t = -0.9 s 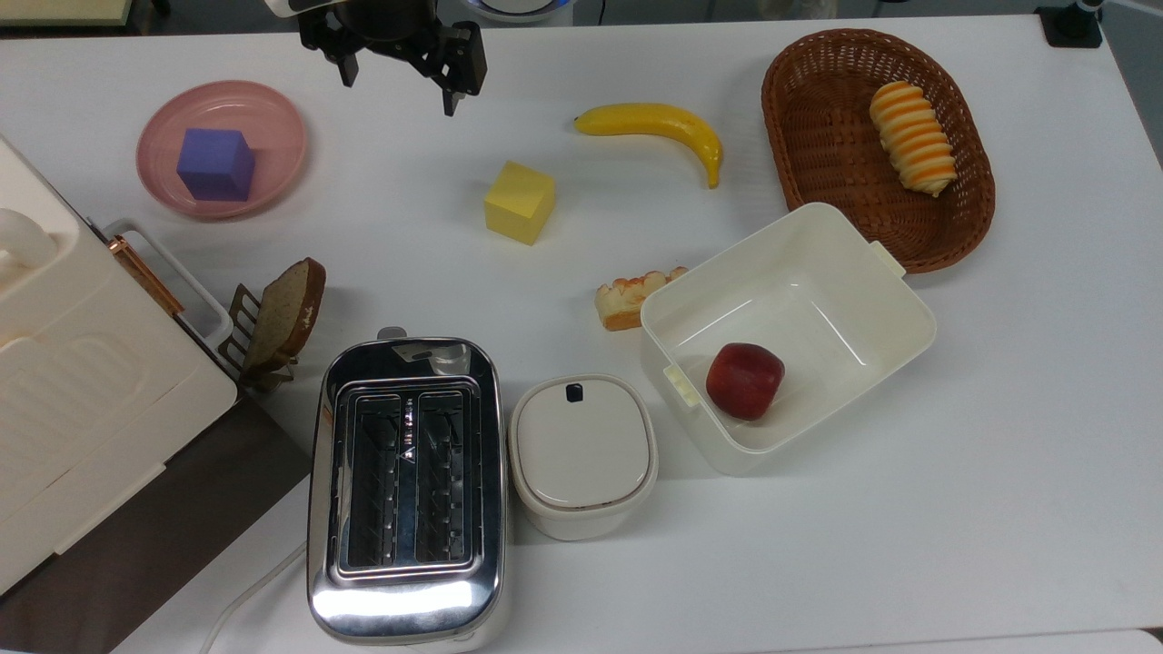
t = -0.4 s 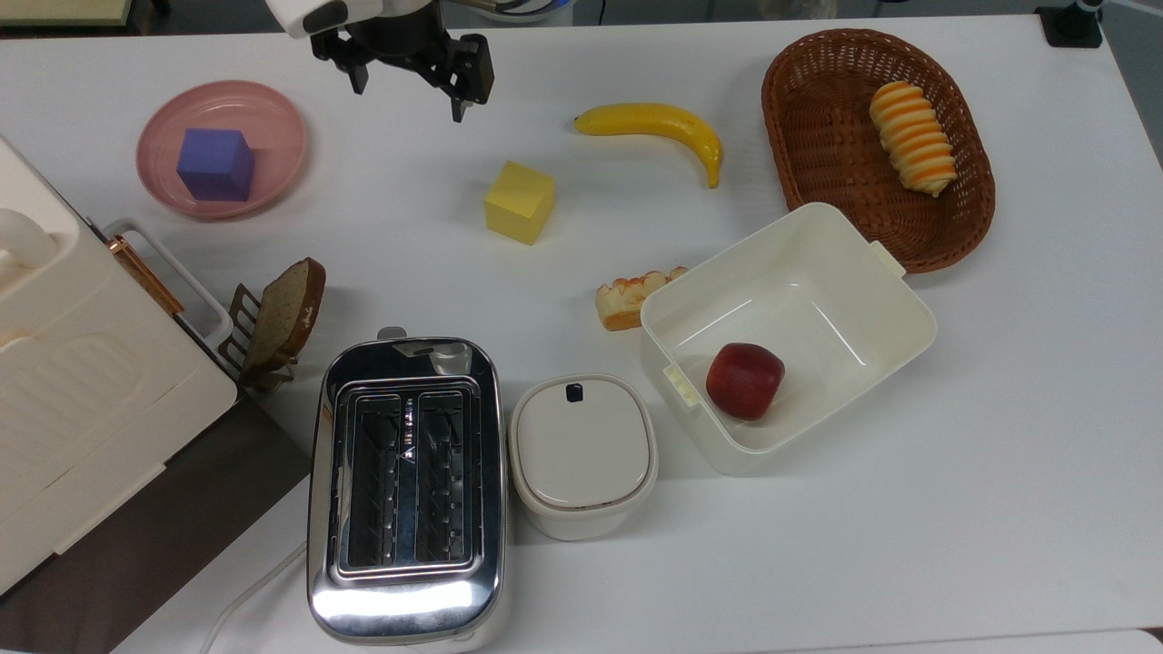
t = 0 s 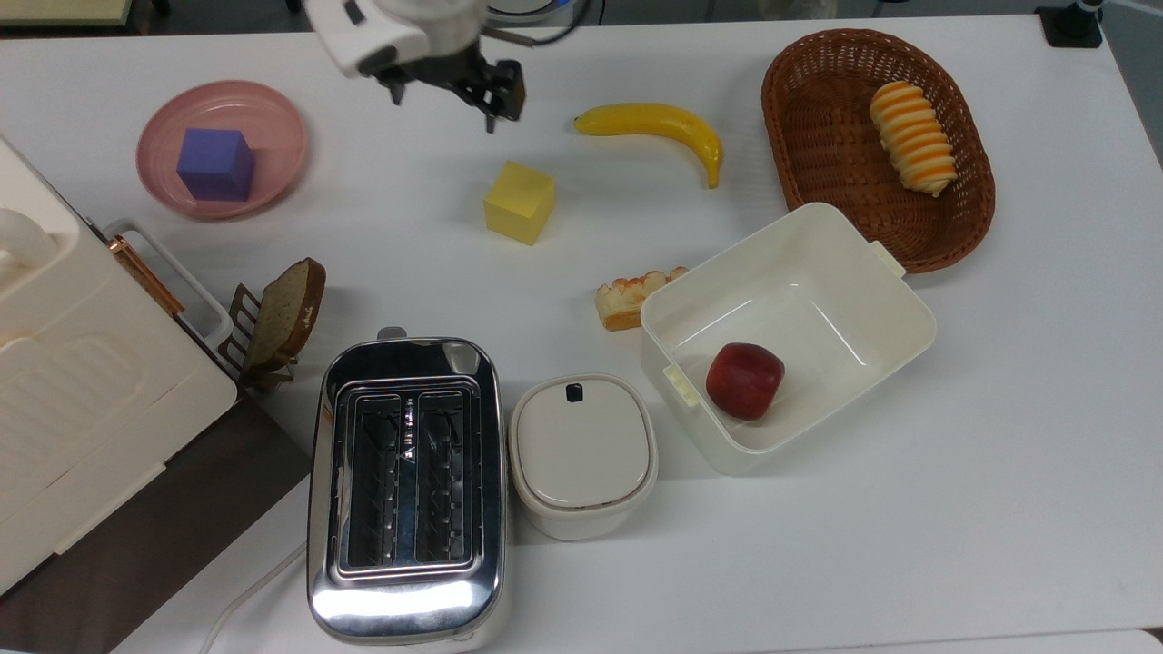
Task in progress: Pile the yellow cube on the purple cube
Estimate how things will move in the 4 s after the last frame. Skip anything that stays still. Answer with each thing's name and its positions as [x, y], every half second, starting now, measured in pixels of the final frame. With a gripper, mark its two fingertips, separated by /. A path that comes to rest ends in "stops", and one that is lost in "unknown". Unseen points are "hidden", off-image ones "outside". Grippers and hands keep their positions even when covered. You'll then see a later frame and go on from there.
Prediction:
yellow cube: [520, 202] [520, 202] [520, 202] [479, 185] [273, 123] [196, 126] stops
gripper: [405, 97]/[490, 122] [471, 143]/[545, 171] [490, 183]/[558, 209] [463, 179]/[509, 194] [251, 109]/[299, 122] [174, 119]/[220, 133] [160, 120]/[233, 141] [171, 56]/[256, 73] [346, 55]/[442, 71]

